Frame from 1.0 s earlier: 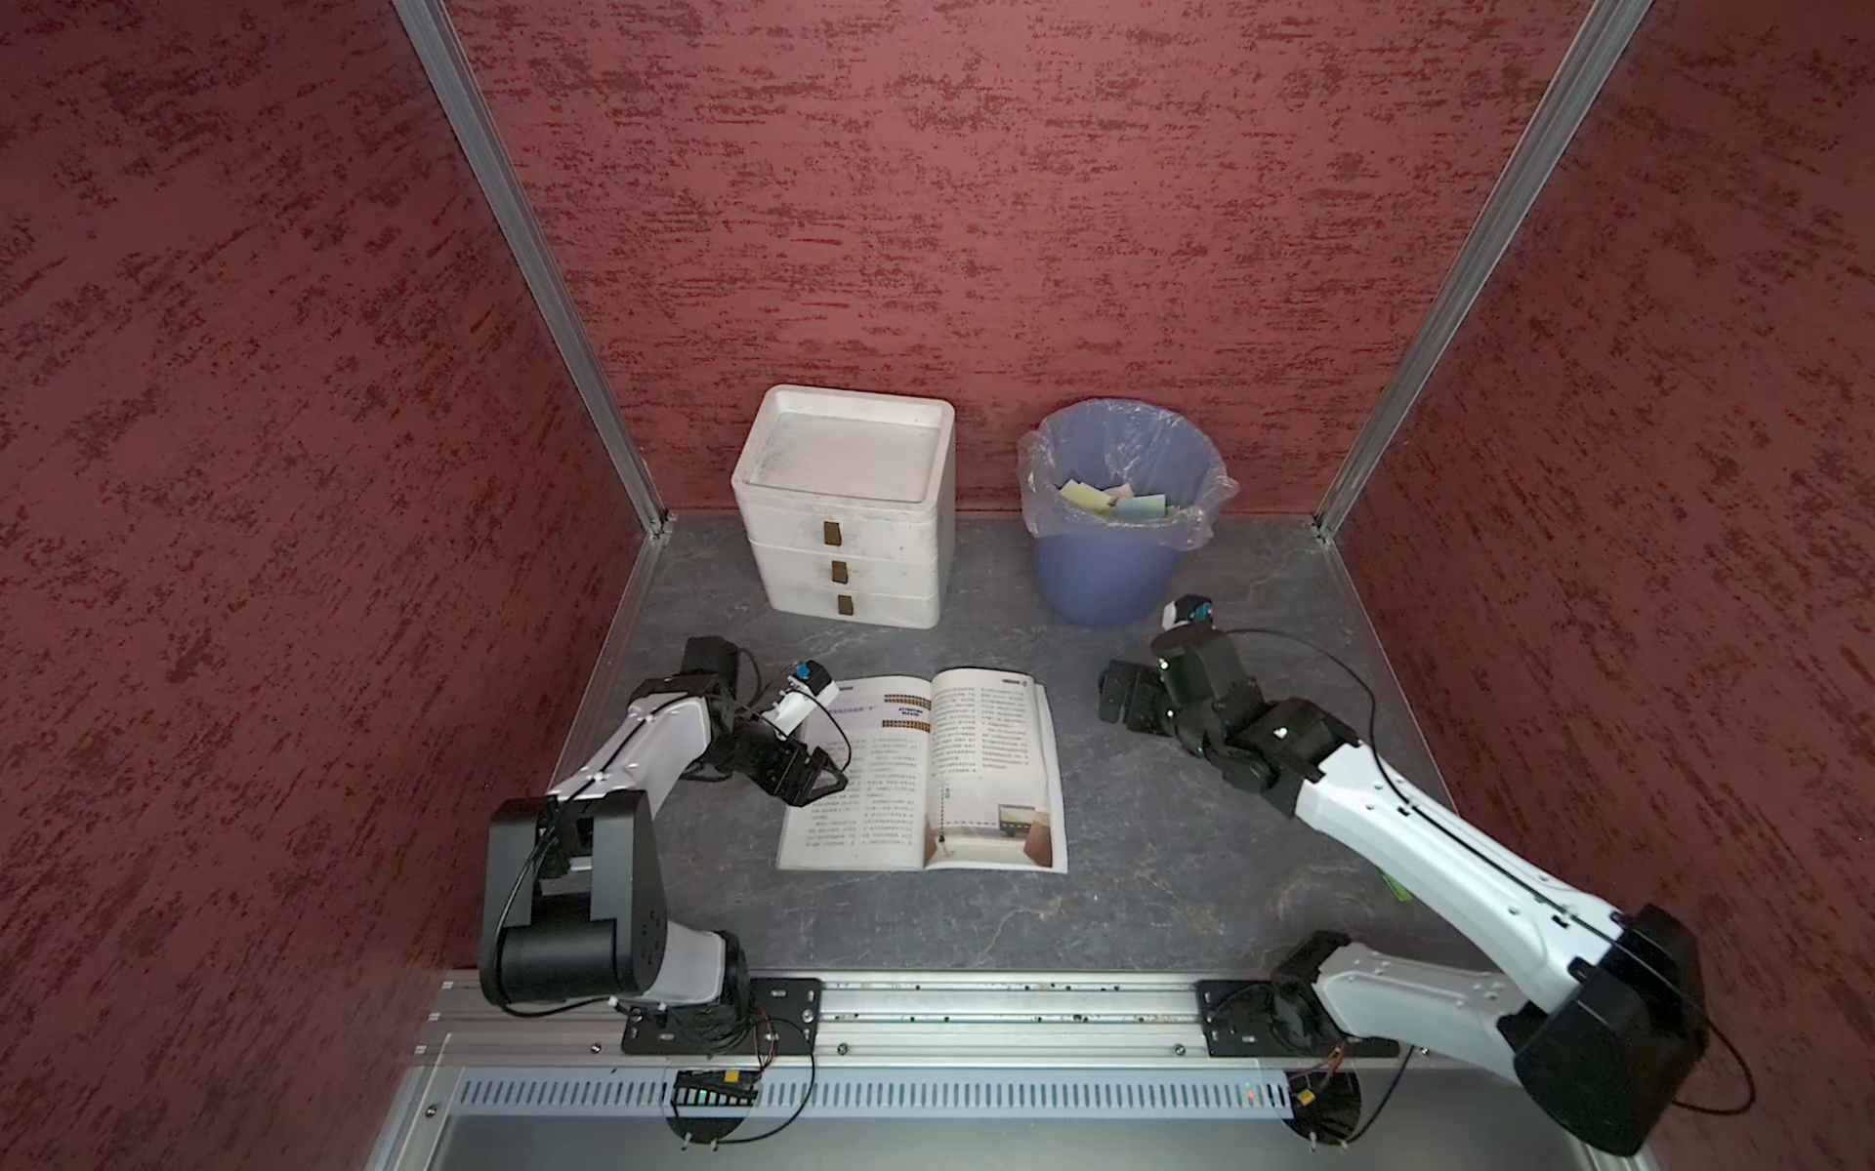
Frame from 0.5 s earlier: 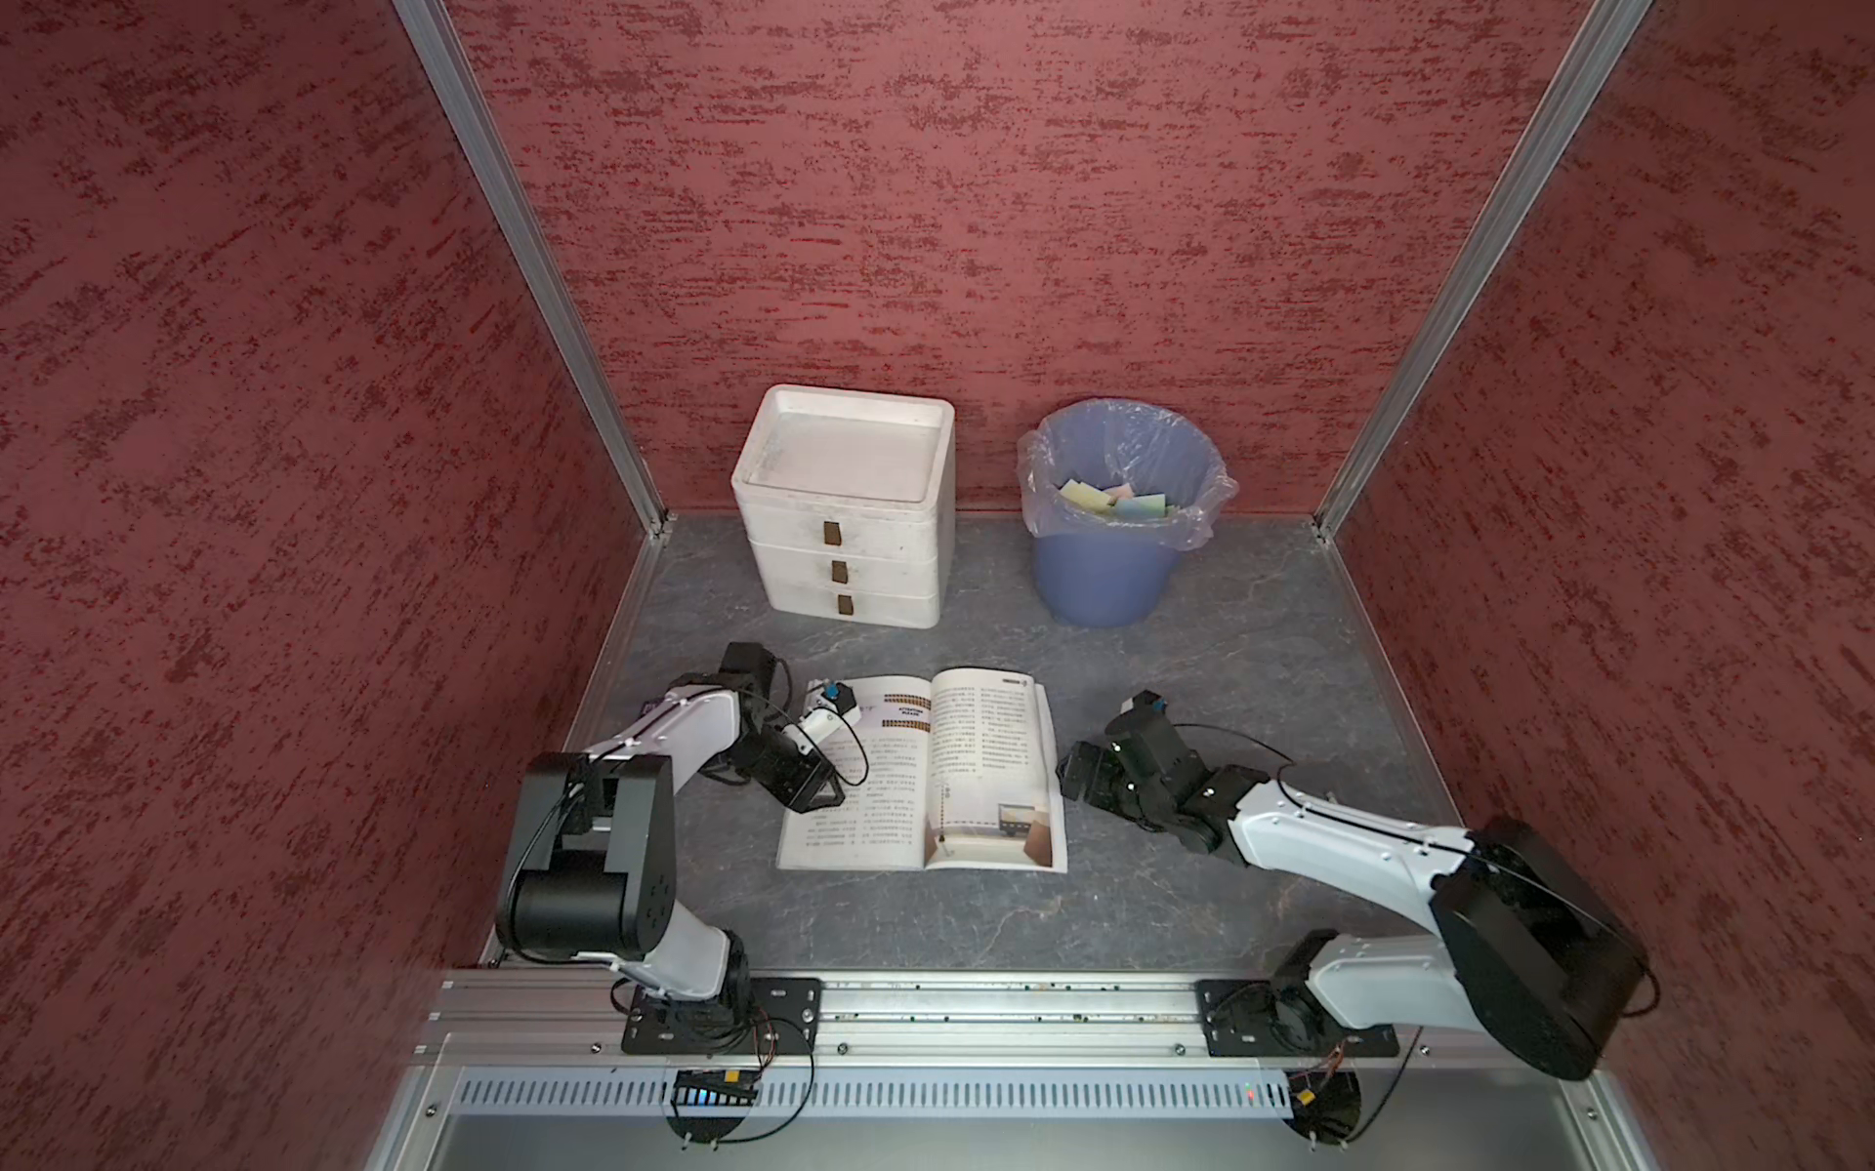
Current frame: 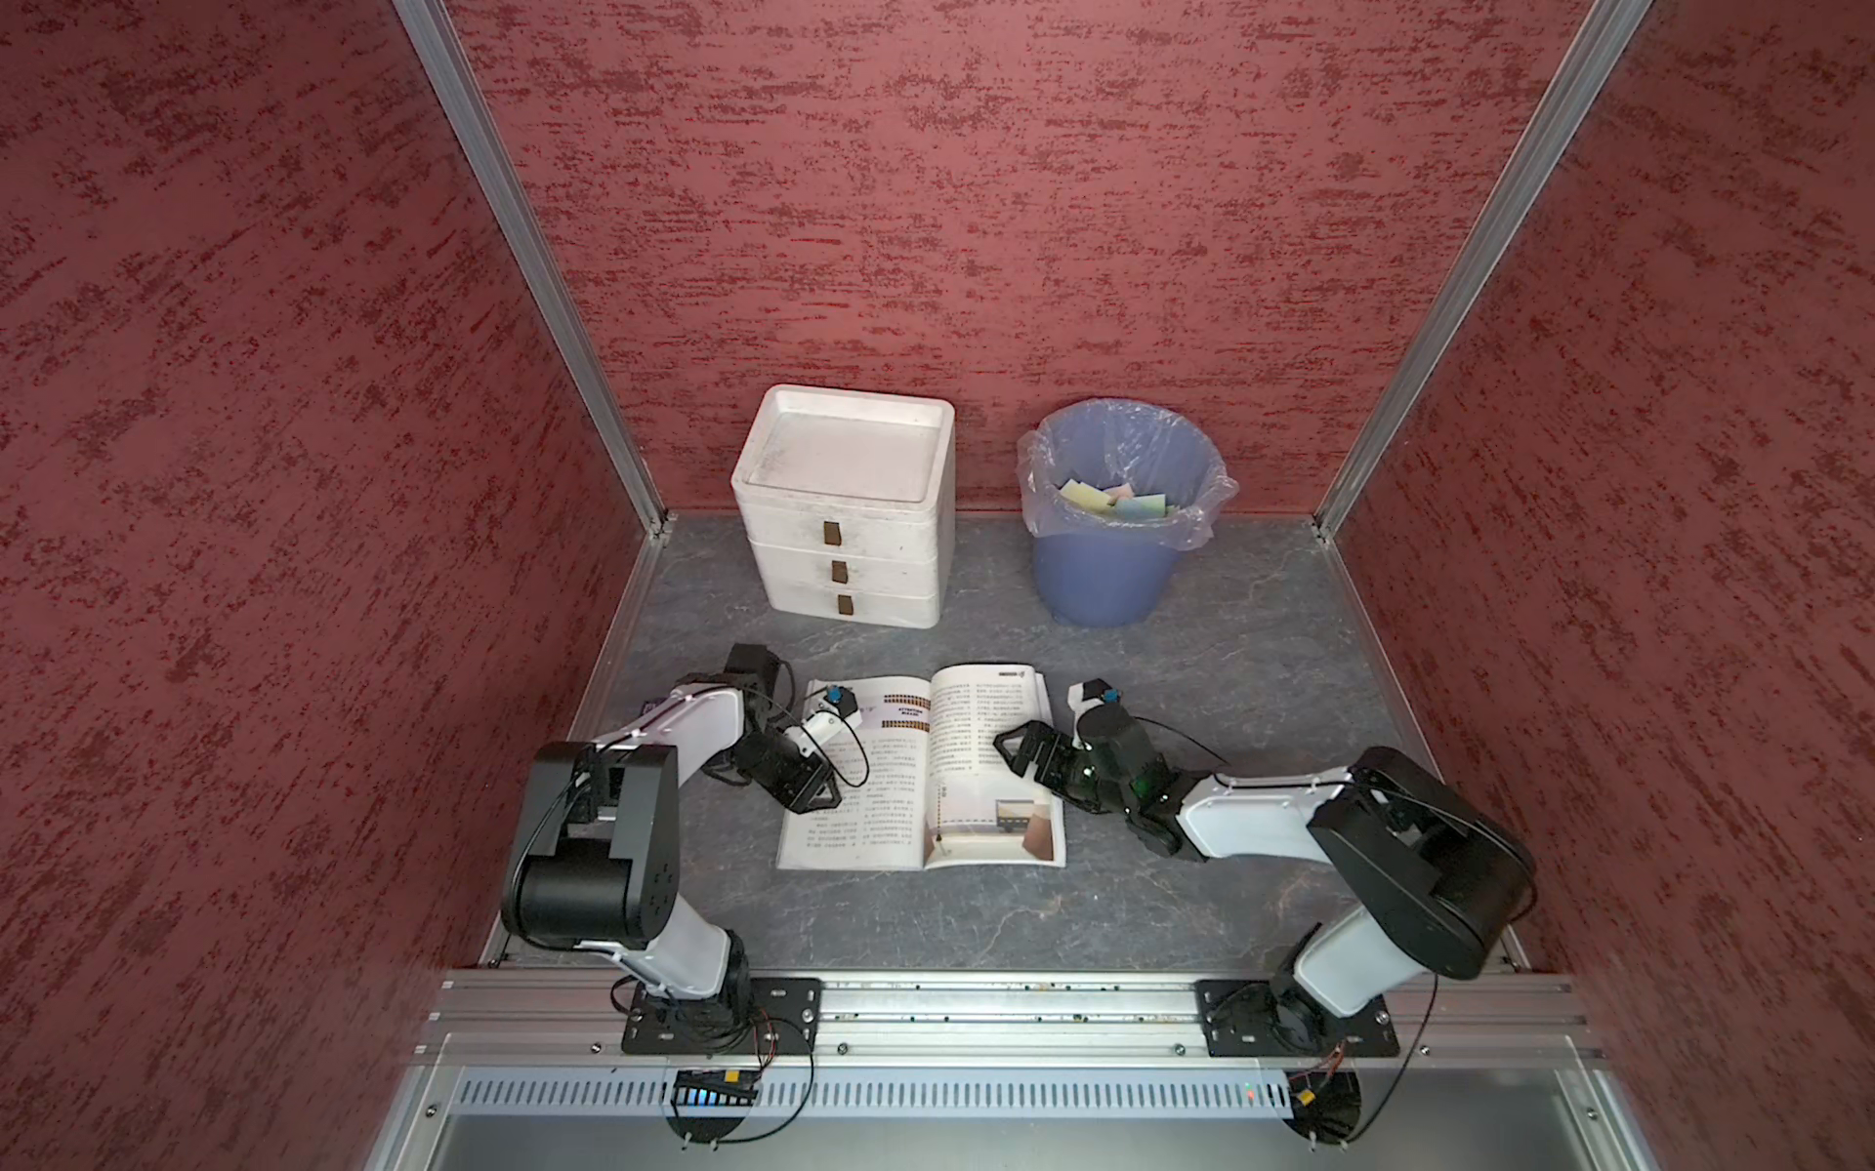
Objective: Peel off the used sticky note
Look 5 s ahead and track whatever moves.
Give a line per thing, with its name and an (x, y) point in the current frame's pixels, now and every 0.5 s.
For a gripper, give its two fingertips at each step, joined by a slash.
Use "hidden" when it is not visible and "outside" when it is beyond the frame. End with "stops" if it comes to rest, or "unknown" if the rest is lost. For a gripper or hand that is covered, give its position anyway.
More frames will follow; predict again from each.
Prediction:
paperback magazine: (926, 770) (891, 766) (866, 767) (861, 776) (857, 775) (864, 768) (977, 753) (1093, 768) (1035, 785) (1008, 787) (1008, 787)
robot's left gripper: (822, 792)/(836, 804) (822, 790)/(834, 801) (764, 748)/(778, 756) (785, 770)/(797, 778) (785, 777)/(795, 784) (781, 776)/(790, 782) (772, 754)/(799, 771) (774, 737)/(811, 763) (763, 739)/(800, 763) (759, 733)/(805, 757) (746, 675)/(798, 674)
robot's right gripper: (997, 743)/(1041, 770) (947, 762)/(982, 785) (839, 750)/(886, 754) (913, 746)/(962, 758) (896, 739)/(930, 755) (881, 743)/(891, 754) (951, 746)/(955, 747) (1116, 738)/(1122, 737) (982, 779)/(993, 777) (934, 743)/(1007, 739) (1202, 674)/(1275, 700)

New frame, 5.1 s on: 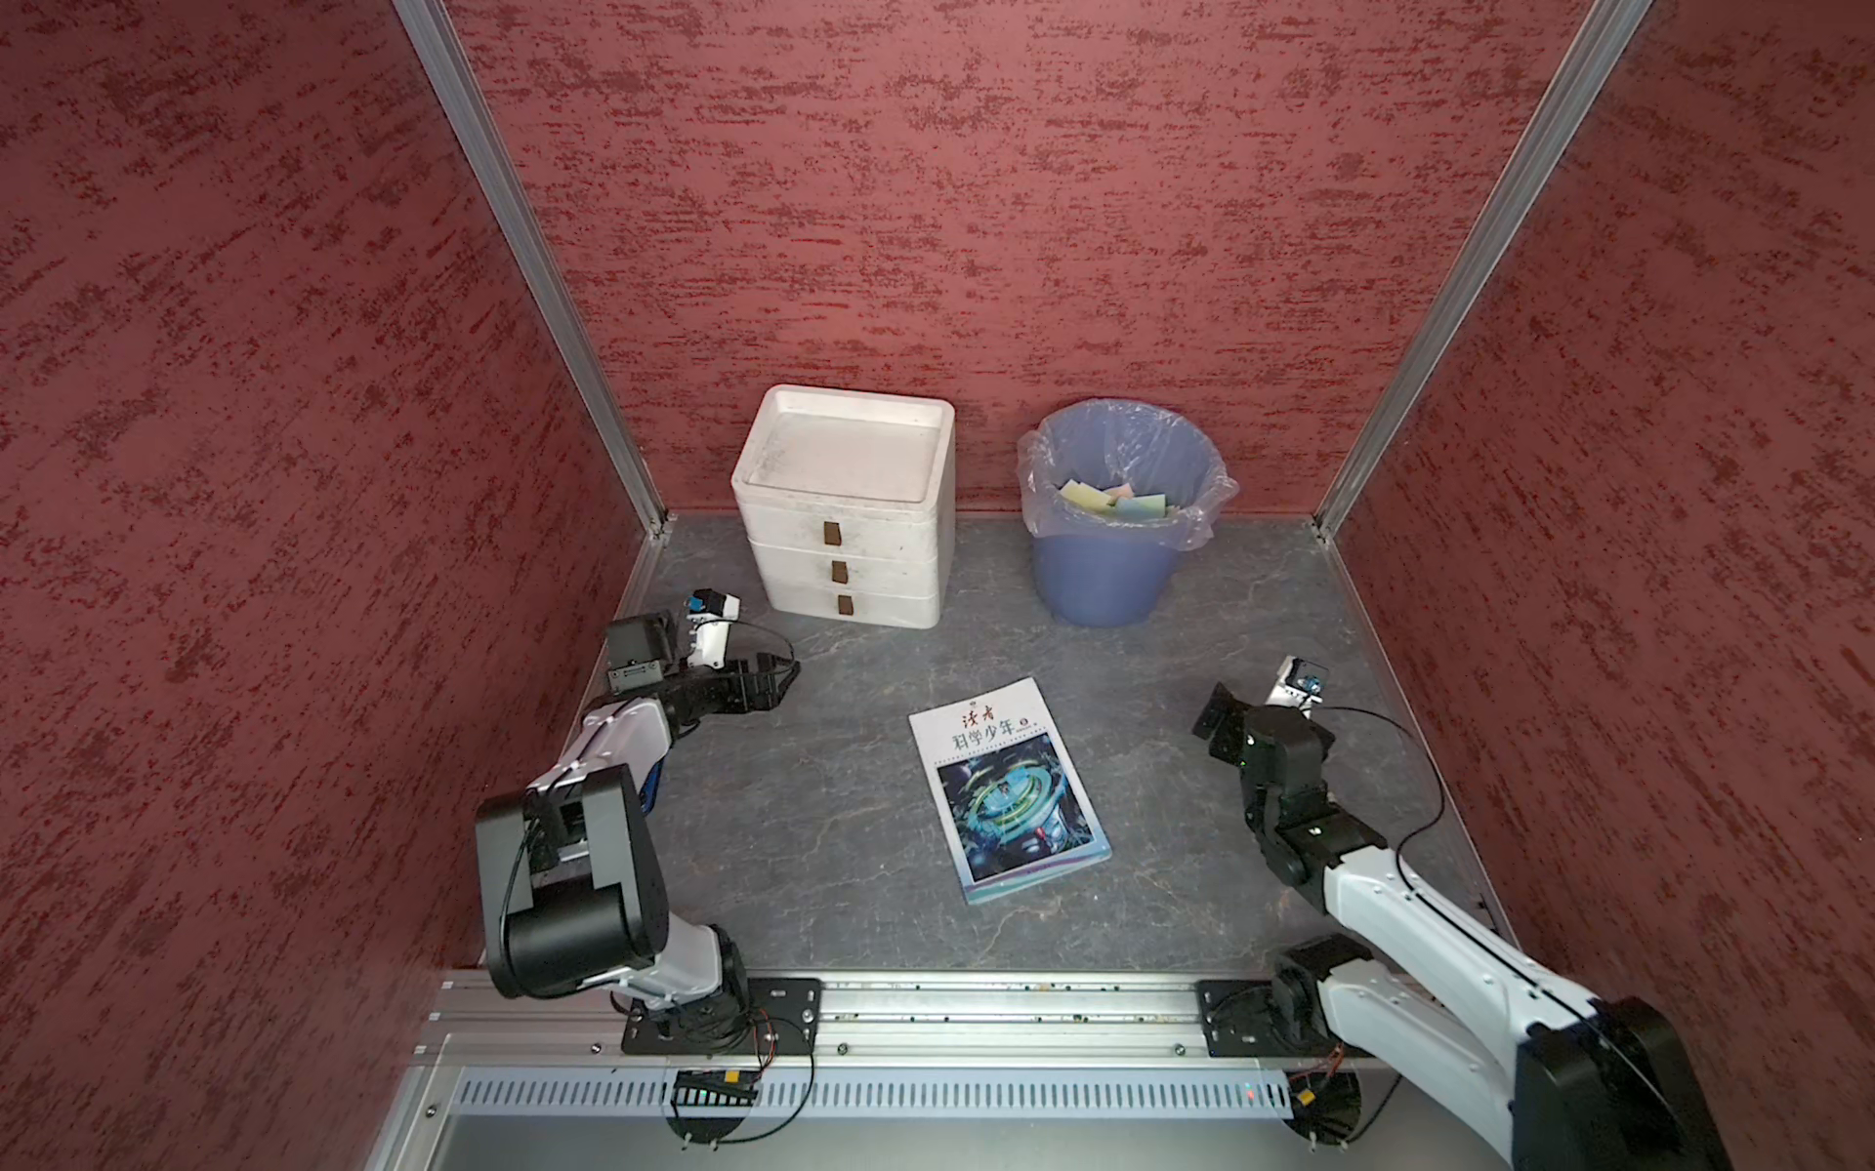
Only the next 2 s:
robot's right gripper: (1219, 687)/(1292, 714) (1237, 645)/(1312, 669) (1207, 665)/(1279, 674) (1206, 644)/(1276, 653) (1205, 645)/(1276, 654)

